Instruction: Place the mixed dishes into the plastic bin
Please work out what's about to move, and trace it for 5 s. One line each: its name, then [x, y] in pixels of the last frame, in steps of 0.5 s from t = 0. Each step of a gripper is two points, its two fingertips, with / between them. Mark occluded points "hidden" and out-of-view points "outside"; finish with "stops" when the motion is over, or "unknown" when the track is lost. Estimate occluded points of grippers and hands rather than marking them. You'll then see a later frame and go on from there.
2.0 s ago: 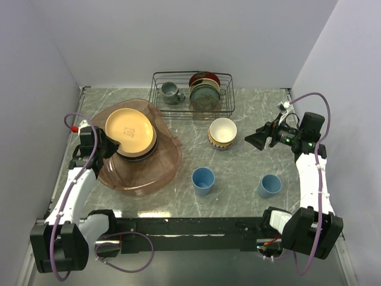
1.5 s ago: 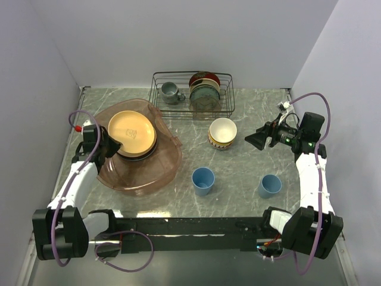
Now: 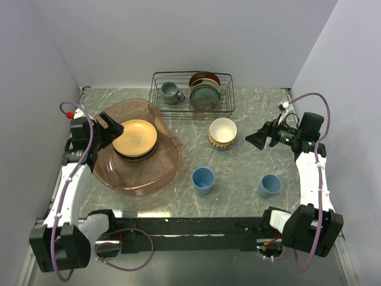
plain white bowl: [223, 131] [223, 131] [223, 131] [223, 131] [223, 131] [223, 131] [223, 131] [223, 132] [227, 133] [231, 137] [231, 140]
robot's left gripper: [106, 139]/[122, 127] [106, 141]/[124, 134] [105, 140]/[124, 134] [104, 139]/[123, 134] [103, 139]/[122, 134] [102, 140]/[121, 133] [102, 140]/[121, 133] [102, 140]/[121, 133] [105, 139]/[123, 134] [123, 142]/[137, 138] [156, 144]/[168, 141]
robot's right gripper: [246, 137]/[258, 130] [248, 136]/[262, 130] [246, 133]/[262, 124] [242, 120]/[258, 112] [235, 116]/[251, 108] [225, 121]/[241, 115] [231, 126]/[235, 125] [233, 127]/[233, 127] [239, 129]/[239, 129] [242, 133]/[242, 133] [242, 135]/[242, 135]

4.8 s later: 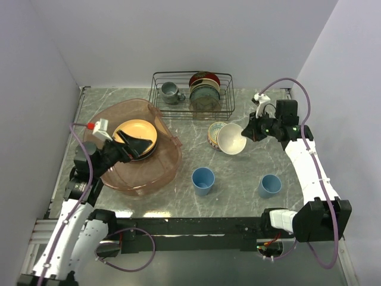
plain white bowl: [232, 139] [231, 140] [230, 141] [230, 141] [230, 142] [220, 147] [185, 140] [154, 134] [148, 141] [153, 148] [158, 155]
robot's left gripper: [140, 145]/[151, 141] [176, 147]/[191, 143] [190, 147]/[211, 141] [203, 148]/[226, 144] [211, 148]/[219, 148] [209, 147]/[210, 147] [172, 138]/[172, 137] [140, 137]/[140, 137] [135, 147]/[136, 146] [142, 154]/[143, 154] [149, 161]/[149, 161]
robot's right gripper: [243, 133]/[243, 133] [242, 133]/[242, 133] [241, 134]/[241, 134] [240, 134]/[240, 134] [241, 136]/[241, 136] [235, 142]/[239, 139] stops

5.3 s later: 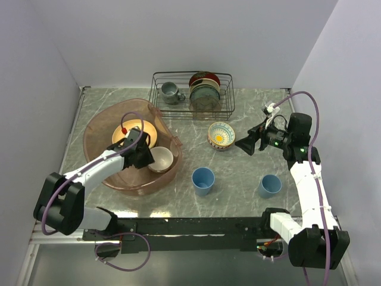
yellow and blue sun-patterned bowl: [221, 135] [221, 135] [221, 135] [221, 135] [222, 135] [223, 134] [226, 132] [230, 131] [236, 130] [240, 129] [243, 126]
cream bowl with patterned outside: [221, 137] [221, 137] [221, 137] [221, 137] [221, 137] [222, 137] [226, 135] [230, 134] [234, 133] stops
red patterned bowl: hidden hidden hidden hidden hidden hidden [226, 138] [230, 137] [234, 136] [237, 135] [238, 135]
robot's left gripper: [147, 164]/[154, 161] [140, 156]/[157, 149] [129, 143]/[149, 141] [125, 147]/[146, 146] [124, 146]/[145, 146] [124, 146]/[145, 145] [124, 145]/[145, 144] [124, 145]/[145, 144] [124, 145]/[145, 144] [125, 145]/[146, 145] [139, 144]/[157, 144]
robot's right gripper: [235, 142]/[248, 131] [236, 142]/[248, 131] [233, 139]/[246, 134] [233, 132]/[239, 132] [230, 135]/[233, 135] [233, 132]/[234, 132] [236, 128]/[237, 128] [243, 129]/[244, 129] [246, 128]/[247, 128] [251, 128]/[251, 128] [255, 124]/[255, 124]

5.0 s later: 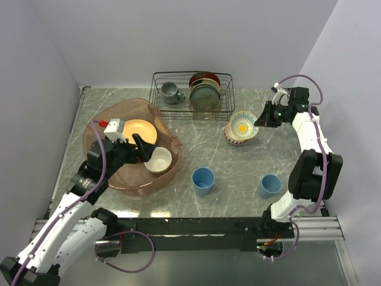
yellow and blue sun-patterned bowl: [243, 126] [240, 132] [237, 138] [236, 139] [229, 140] [198, 141] [161, 135] [147, 141] [151, 148] [154, 153] [157, 156]
robot's left gripper: [136, 145]/[154, 145] [175, 147]/[189, 145] [212, 146]/[232, 143] [222, 146]/[226, 146] [217, 146]/[217, 146] [187, 143]/[187, 143] [151, 140]/[151, 140] [137, 147]/[137, 146] [140, 154]/[140, 154] [145, 160]/[146, 160] [145, 162]/[148, 160]
robot's right gripper: [255, 124]/[255, 124] [250, 130]/[250, 129] [248, 134]/[248, 134] [247, 136]/[247, 136] [243, 139]/[245, 138] [242, 139]/[248, 134] stops

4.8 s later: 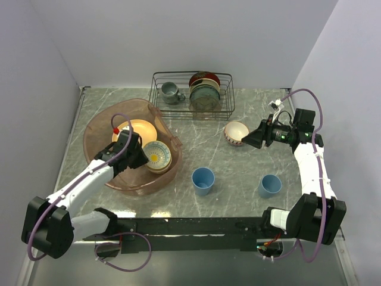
cream bowl with patterned outside: [236, 133] [236, 133] [236, 133] [236, 133] [236, 133] [237, 133] [238, 132] [240, 126] [236, 132] [231, 138] [228, 139]
robot's left gripper: [145, 161]/[148, 160] [141, 163]/[153, 158] [135, 154]/[153, 148] [128, 150]/[148, 148] [123, 149]/[144, 147] [121, 149]/[142, 147] [121, 149]/[141, 147] [121, 150]/[142, 147] [146, 144]/[159, 140] [191, 146]/[208, 142] [202, 148]/[223, 143]
robot's right gripper: [242, 139]/[248, 135] [242, 139]/[248, 135] [243, 139]/[250, 135] [231, 143]/[240, 138] [225, 141]/[233, 134] [229, 143]/[232, 140] [230, 140]/[231, 140] [233, 132]/[234, 131] [234, 142]/[234, 141] [231, 155]/[231, 154] [229, 160]/[229, 159]

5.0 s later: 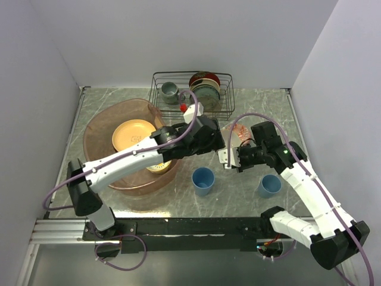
cream bowl with patterned outside: [228, 139] [227, 139] [218, 139] [207, 139] [195, 139] [181, 141] [167, 142] [156, 143] [151, 144] [152, 150] [154, 154]
robot's left gripper: [202, 148]/[223, 143] [206, 148]/[215, 146] [210, 150]/[210, 150] [196, 145]/[197, 145] [184, 141]/[184, 141] [167, 140]/[167, 140] [152, 141]/[152, 141] [145, 146]/[145, 146] [140, 147]/[140, 147] [141, 153]/[141, 153] [142, 159]/[146, 157]
robot's right gripper: [229, 160]/[229, 159] [227, 163]/[227, 162] [225, 164]/[225, 163] [217, 157]/[216, 149] [221, 152]/[223, 131] [231, 148]/[239, 129] [237, 148]/[248, 134] stops

